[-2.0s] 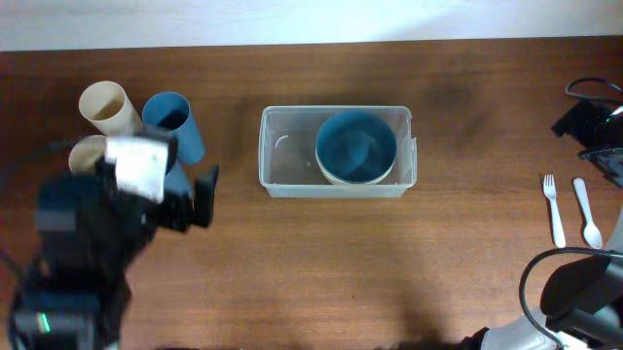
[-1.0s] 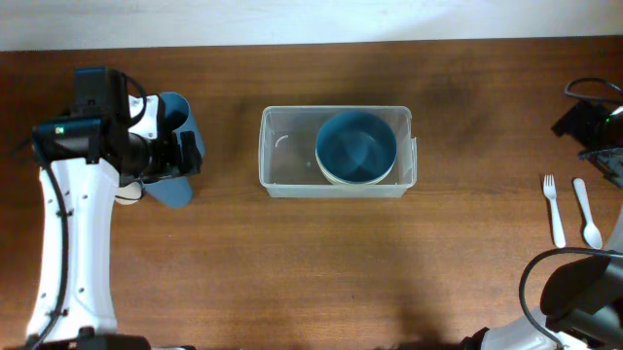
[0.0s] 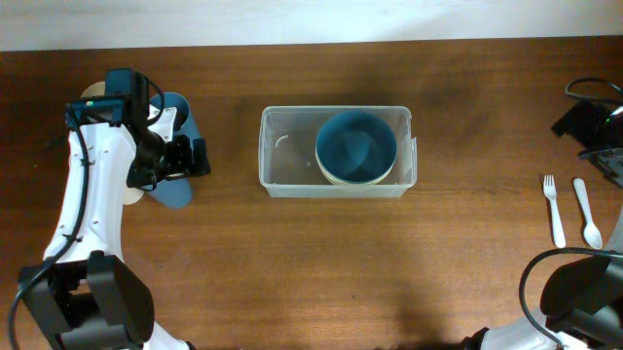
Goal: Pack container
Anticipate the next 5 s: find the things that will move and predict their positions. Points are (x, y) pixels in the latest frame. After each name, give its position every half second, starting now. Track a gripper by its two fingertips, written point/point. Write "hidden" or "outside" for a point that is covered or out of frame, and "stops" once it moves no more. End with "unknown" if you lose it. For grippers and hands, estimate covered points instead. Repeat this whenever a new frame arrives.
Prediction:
blue cup: (164, 177) (164, 178) (166, 179) (167, 180) (166, 181) (164, 183) (162, 185) (210, 133) (261, 92) (270, 110) (279, 123)
robot's left gripper: (162, 180)/(209, 171) (155, 184)/(204, 176) (155, 186)/(203, 178) (164, 186)/(209, 182) (166, 177)/(197, 174) (180, 177)/(181, 177) (180, 174)/(180, 174) (230, 119)/(231, 119) (275, 96)/(276, 96) (283, 108)/(284, 108) (291, 121)/(291, 121)

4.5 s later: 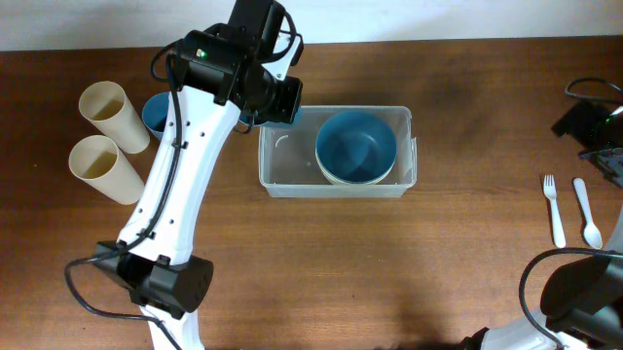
blue cup: (270, 109) (278, 122) (287, 135) stops
blue cup: (174, 127) (174, 127) (174, 127) (174, 127) (174, 127) (174, 127) (174, 127) (175, 129) (176, 133) (175, 118) (212, 84)
robot's left gripper: (284, 107)/(284, 107) (290, 120)/(291, 120) (294, 129)/(296, 130) (290, 127)/(299, 129) (213, 73)/(245, 76) (147, 99)/(201, 89) (160, 114)/(211, 107) (168, 126)/(216, 121) (181, 137)/(211, 134) (195, 132)/(196, 132) (227, 70)/(228, 70)

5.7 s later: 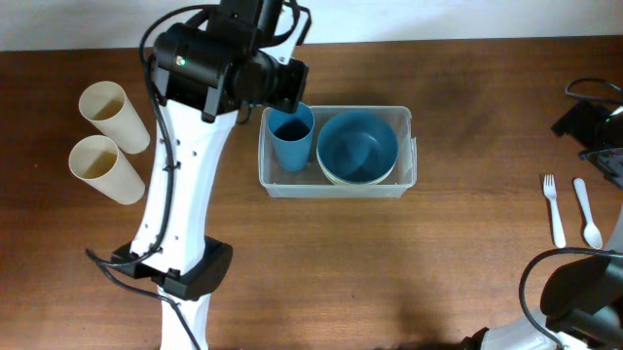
blue cup: (270, 87) (275, 100) (277, 108) (280, 113) (284, 122) (287, 126) (289, 128) (292, 129) (293, 129) stops
robot's left gripper: (288, 85)/(289, 85) (290, 97)/(291, 97) (290, 108)/(291, 108) (289, 117)/(290, 118) (283, 111)/(300, 117) (298, 122)/(300, 123) (281, 147)/(281, 147) (257, 150)/(257, 150) (273, 161)/(273, 161) (278, 151)/(278, 151) (281, 143)/(281, 143)

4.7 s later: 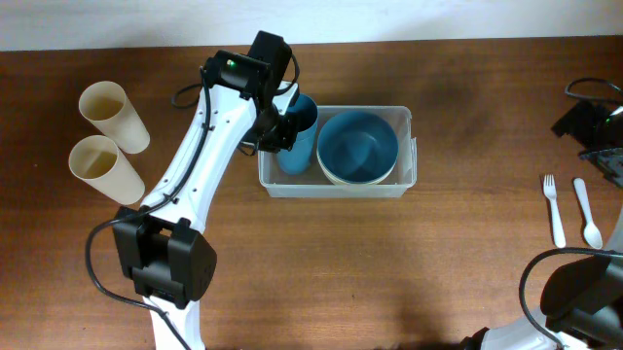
robot's left gripper: (279, 147)/(279, 147) (281, 142)/(281, 142) (272, 149)/(273, 149) (226, 138)/(229, 137) (129, 138)/(133, 136) (87, 142)/(102, 138) (89, 158)/(102, 154) (102, 165)/(115, 161) (105, 159)/(117, 156) (105, 156)/(123, 152) (117, 162)/(131, 159)

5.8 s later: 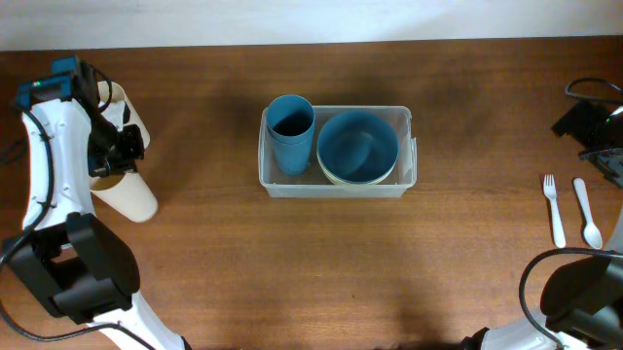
cream cup: (118, 184) (167, 157) (206, 150) (238, 152) (258, 155) (269, 158) (276, 154) (274, 159) (275, 157) (281, 155) (292, 157)
robot's left gripper: (136, 171)/(136, 171) (173, 140)/(174, 140) (238, 142)/(239, 142) (271, 145)/(271, 146) (273, 145)/(274, 145) (289, 152)/(289, 153) (296, 144)/(297, 145) (293, 154)/(294, 154) (295, 145)/(295, 146) (294, 148)/(295, 148) (288, 153)/(291, 154)

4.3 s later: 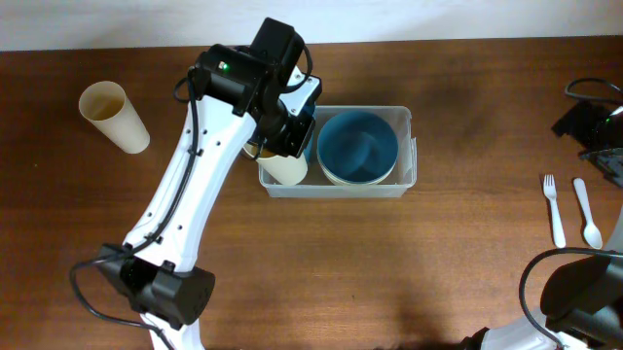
cream cup: (276, 155) (287, 156) (298, 158) stops
robot's left gripper: (295, 147)/(295, 148) (290, 150)/(293, 151) (288, 152)/(291, 153) (287, 149)/(293, 151) (250, 128)/(273, 134) (131, 110)/(187, 104) (79, 102)/(136, 92) (100, 105)/(151, 101) (107, 109)/(155, 106) (129, 119)/(150, 118) (135, 114)/(136, 113)

